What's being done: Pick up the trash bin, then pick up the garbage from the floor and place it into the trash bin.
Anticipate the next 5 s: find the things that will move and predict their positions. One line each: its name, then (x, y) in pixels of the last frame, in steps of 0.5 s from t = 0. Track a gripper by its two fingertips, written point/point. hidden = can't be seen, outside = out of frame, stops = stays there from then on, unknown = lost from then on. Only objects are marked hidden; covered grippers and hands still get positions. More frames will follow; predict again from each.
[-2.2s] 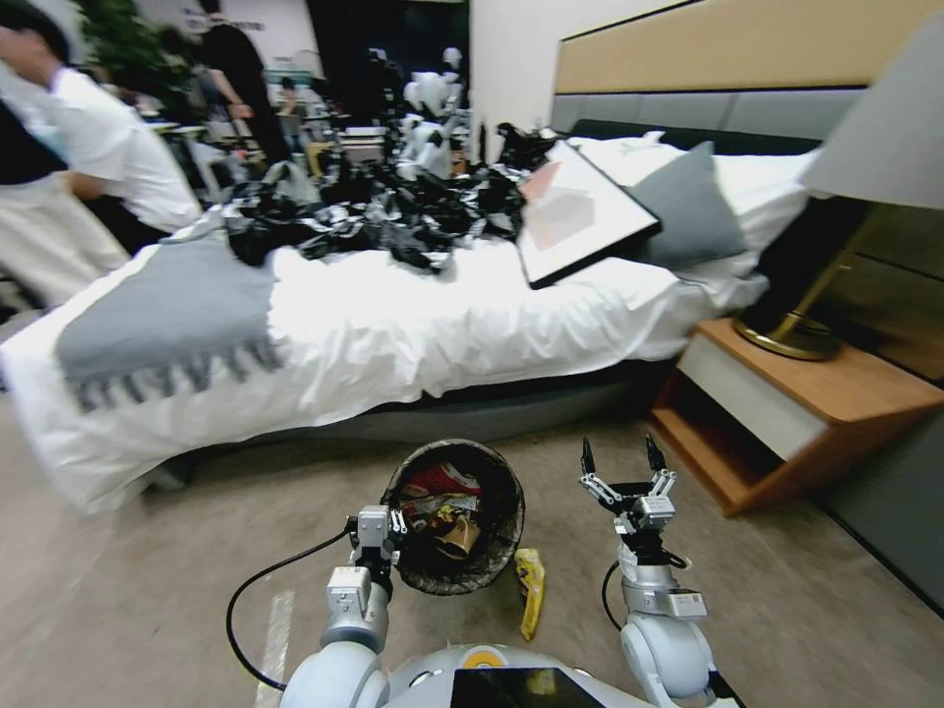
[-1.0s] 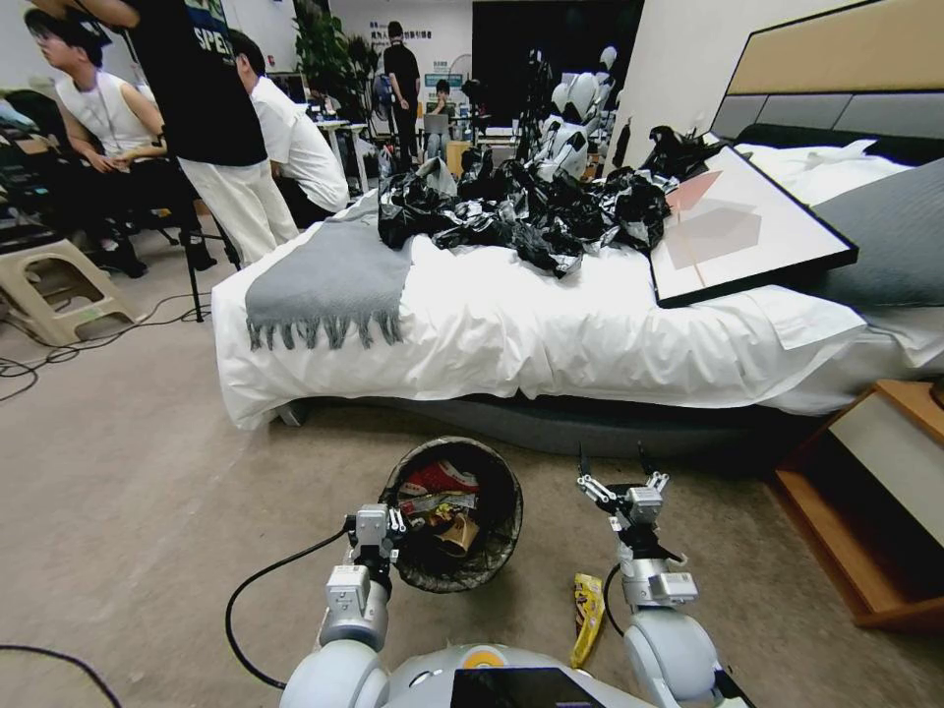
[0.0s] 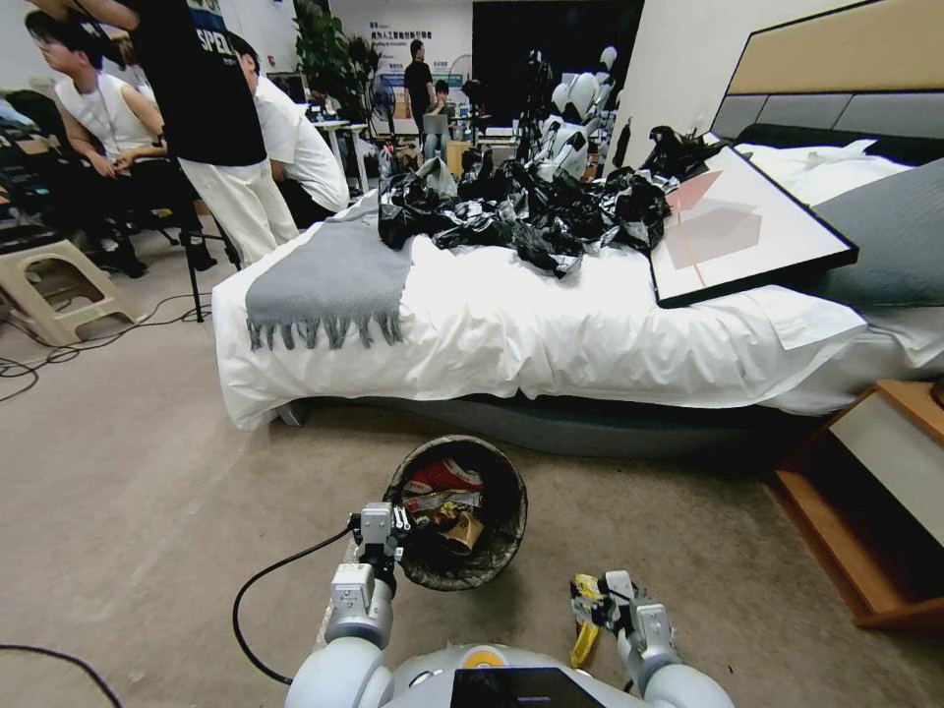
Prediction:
robot's right gripper: (619, 584)/(571, 589) (616, 618)/(569, 624) (609, 615)/(565, 618) (589, 608)/(562, 608) (580, 603)/(573, 603) (584, 604)/(584, 604) (588, 595)/(588, 595) (594, 526)/(579, 528) (604, 555)/(566, 562) (616, 590)/(574, 597) (619, 599)/(579, 607)

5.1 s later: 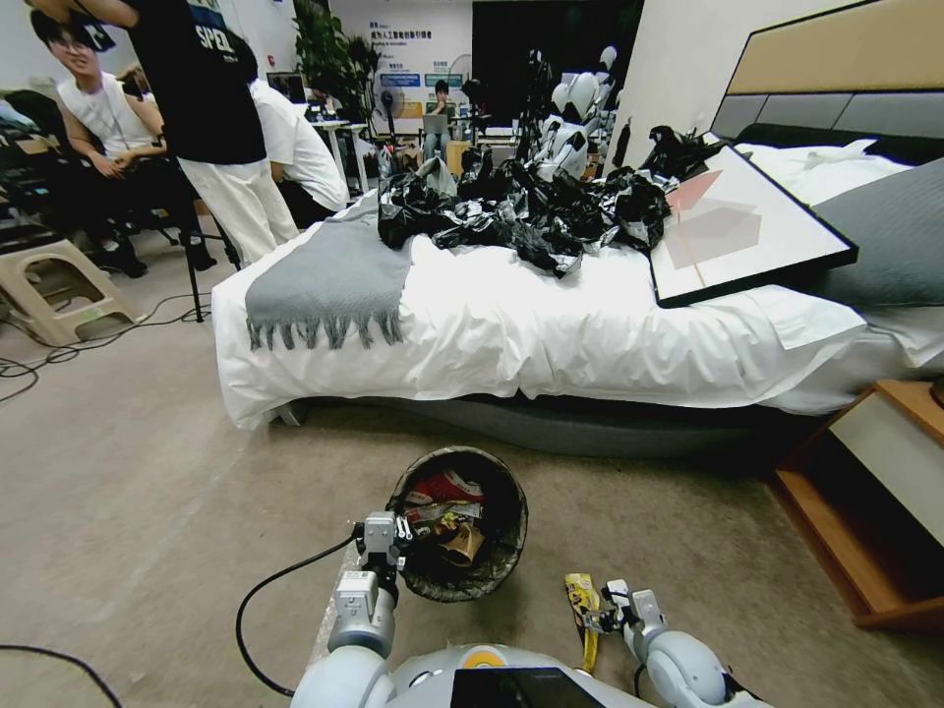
yellow snack wrapper: (586, 618) (583, 618) (581, 617) (580, 615) (579, 617) (577, 620) (573, 602) (556, 532) (530, 469) (505, 467) (480, 466)
robot's right gripper: (620, 601)/(580, 609) (608, 606)/(571, 614) (593, 605)/(565, 613) (594, 602)/(566, 610) (589, 589)/(569, 594) (574, 590)/(574, 590) (574, 586)/(574, 586) (559, 501)/(558, 501) (533, 422)/(533, 422) (500, 408)/(500, 408) (480, 440)/(480, 440)

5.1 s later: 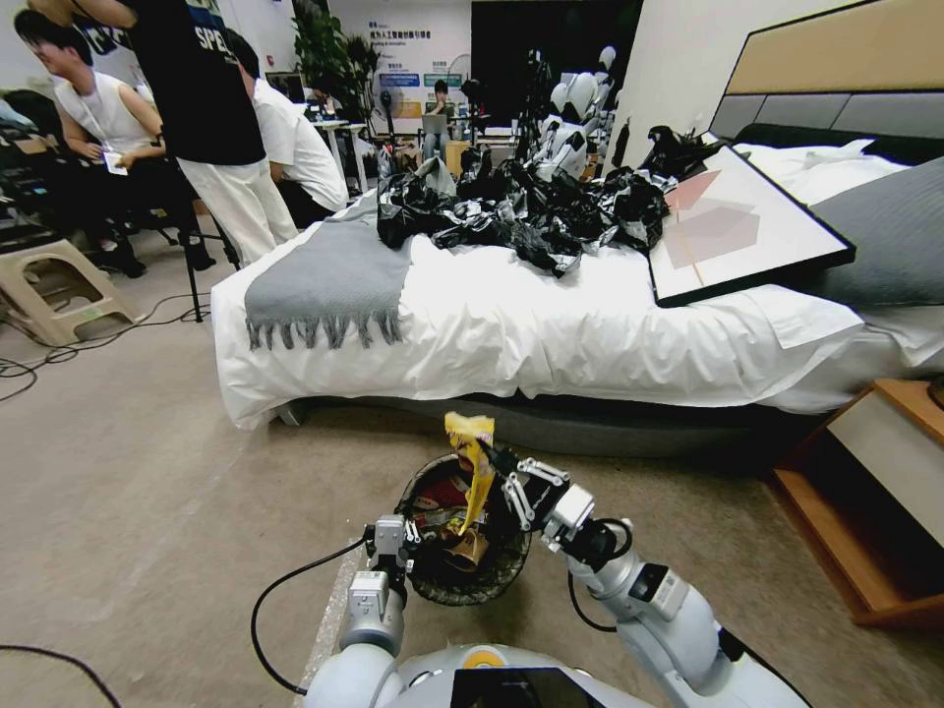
yellow snack wrapper: (475, 466) (474, 494) (469, 512) (463, 516) (460, 513) (456, 511) stops
small red wrapper: hidden hidden hidden hidden hidden hidden hidden hidden hidden (581, 574) (618, 599)
robot's right gripper: (478, 448)/(477, 449) (478, 467)/(477, 467) (481, 473)/(472, 482) (492, 463)/(461, 497) (499, 456)/(456, 504) (614, 389)/(549, 402) (647, 442)/(586, 444) (643, 445)/(582, 447) stops

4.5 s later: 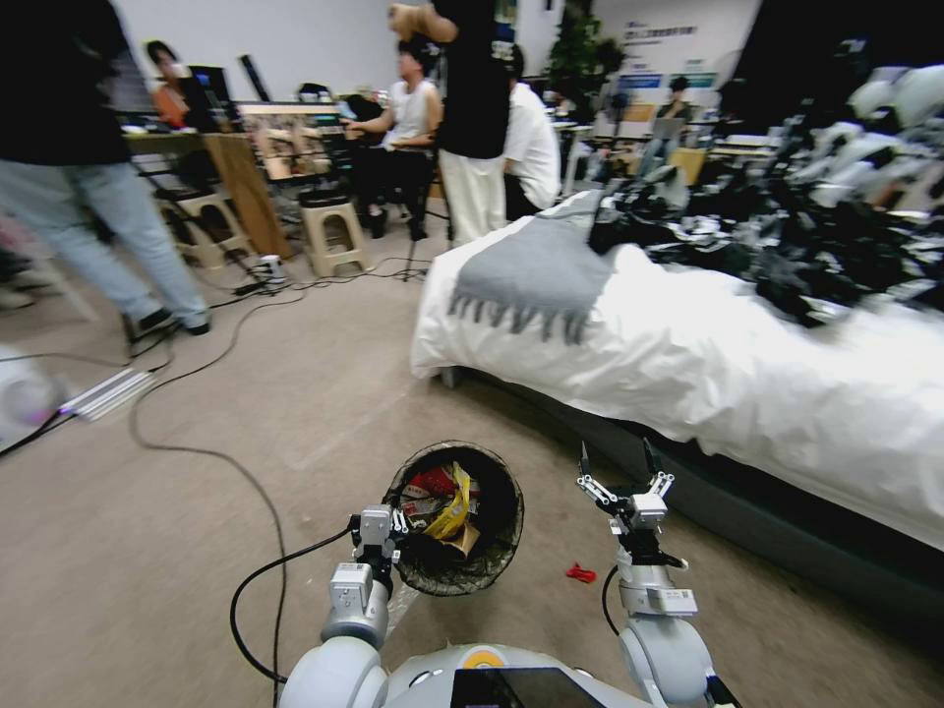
small red wrapper: (581, 574) (618, 599) stops
robot's right gripper: (642, 441)/(581, 444) (639, 440)/(578, 445) (652, 446)/(591, 450) (644, 491)/(593, 501) (637, 548)/(599, 573) (641, 580)/(611, 612) (638, 589)/(612, 624) (644, 584)/(618, 616) (641, 585)/(614, 614) (632, 584)/(606, 611) (623, 592)/(606, 609)

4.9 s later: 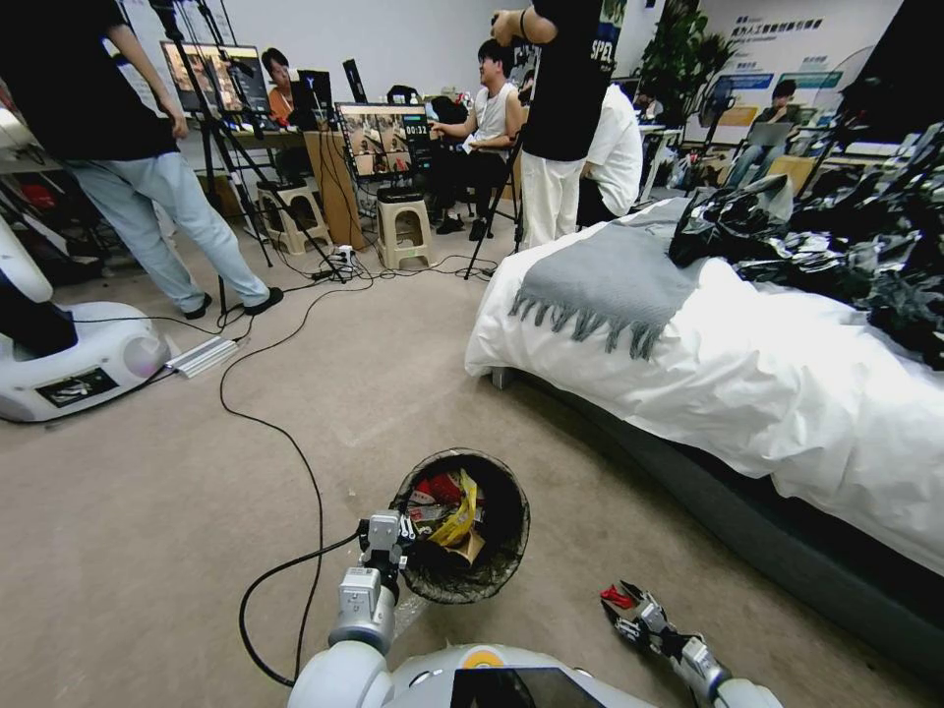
small red wrapper: (617, 597) (615, 599) (622, 603) (597, 560) (573, 516) (539, 475) (495, 476) (471, 514) (465, 524) (448, 544) (439, 552)
robot's right gripper: (625, 591)/(606, 610) (620, 601)/(611, 610) (624, 609)/(623, 609) (617, 604)/(617, 604) (581, 543)/(581, 543) (537, 450)/(537, 451) (486, 477)/(486, 477) (467, 517)/(467, 517) (476, 507)/(467, 520) (490, 495)/(460, 537) (495, 492)/(457, 544)

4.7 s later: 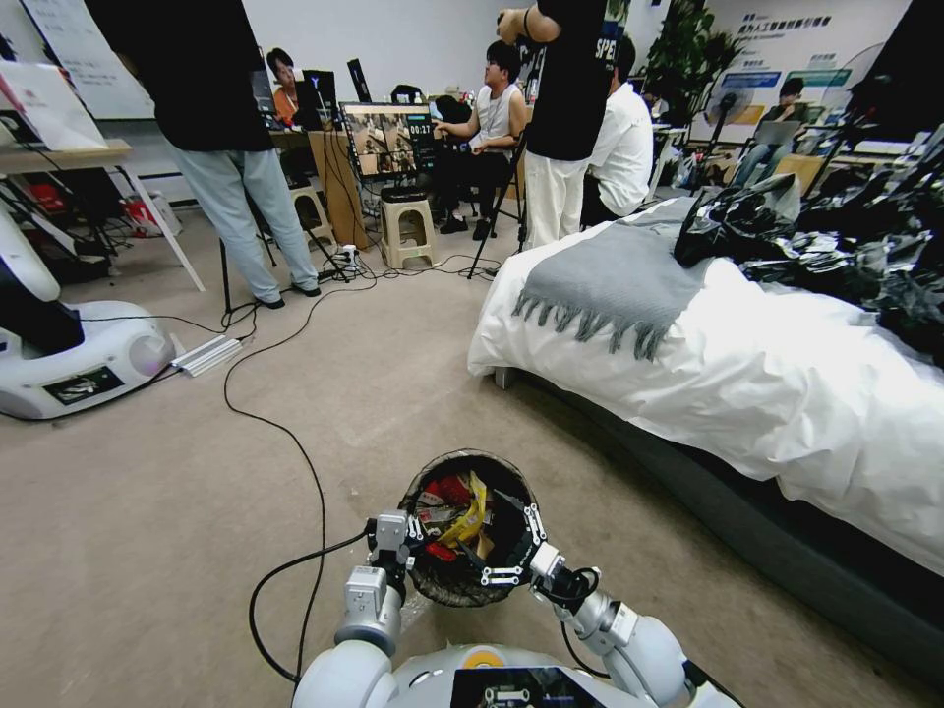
black mesh trash bin: (470, 528) (469, 528) (467, 528) (466, 528) (466, 527) (466, 525) (466, 524) (466, 523) (467, 522) (489, 538) (510, 553)
yellow snack wrapper: (468, 513) (465, 514) (463, 514) (462, 515) (462, 514) (462, 510) (462, 509) (461, 508) (465, 508) (488, 529) (512, 549)
small red wrapper: (441, 552) (438, 552) (436, 553) (434, 553) (434, 551) (434, 548) (434, 547) (433, 546) (438, 548) (464, 572) (491, 596)
robot's left gripper: (413, 497)/(413, 497) (414, 499)/(414, 499) (410, 498)/(410, 498) (408, 497)/(408, 497) (408, 496)/(408, 496) (407, 494)/(407, 494) (407, 492)/(407, 492) (408, 492)/(408, 492) (400, 484)/(401, 484) (405, 486)/(405, 486) (456, 526)/(456, 526)
robot's right gripper: (494, 494)/(457, 544) (501, 478)/(460, 531) (618, 426)/(555, 442) (633, 446)/(573, 457) (633, 450)/(574, 460) (631, 446)/(573, 457) (629, 448)/(571, 459) (626, 450)/(569, 461) stops

